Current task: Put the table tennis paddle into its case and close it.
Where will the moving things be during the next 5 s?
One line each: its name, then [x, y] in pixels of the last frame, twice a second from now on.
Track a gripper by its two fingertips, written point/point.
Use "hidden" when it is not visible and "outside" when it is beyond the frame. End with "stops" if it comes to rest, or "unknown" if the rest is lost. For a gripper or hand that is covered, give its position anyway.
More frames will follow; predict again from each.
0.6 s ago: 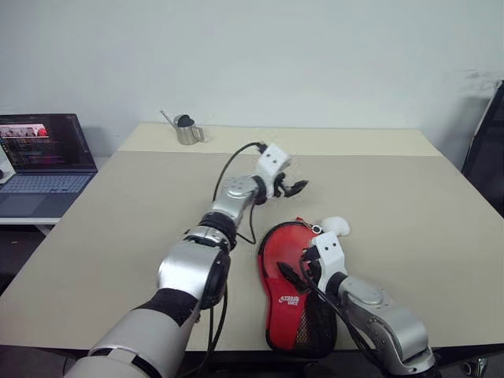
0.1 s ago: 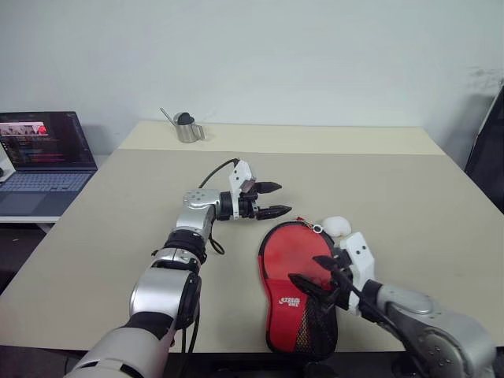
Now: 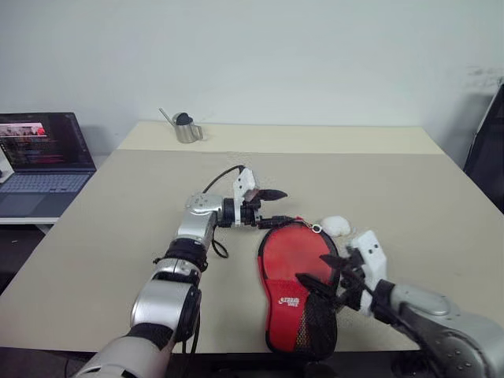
white plush zipper charm: [335, 227] [335, 227] [335, 227] [335, 227] [340, 224] [353, 235] [370, 257] [389, 311] [372, 347] [348, 376] [337, 317]
red and black paddle case: [299, 287] [300, 287] [300, 287] [301, 287] [301, 287] [305, 289] [310, 292] [315, 297] [316, 298] [317, 299] [320, 300]
left gripper: [296, 220]/[287, 195] [301, 240]/[295, 213] [306, 260]/[302, 232] [305, 268]/[302, 239] [306, 270]/[305, 241] [310, 273]/[309, 244] [315, 276]/[313, 248] [321, 280]/[319, 252] [323, 281]/[321, 253] [325, 283]/[323, 254] [328, 283]/[326, 254]
right gripper: [295, 274]/[319, 256] [317, 245]/[341, 232] [339, 215]/[363, 208] [320, 221]/[343, 216] [327, 228]/[340, 222] [345, 237]/[356, 232] [366, 259]/[374, 253] [384, 315]/[396, 306] outside outside [370, 335]/[390, 325]

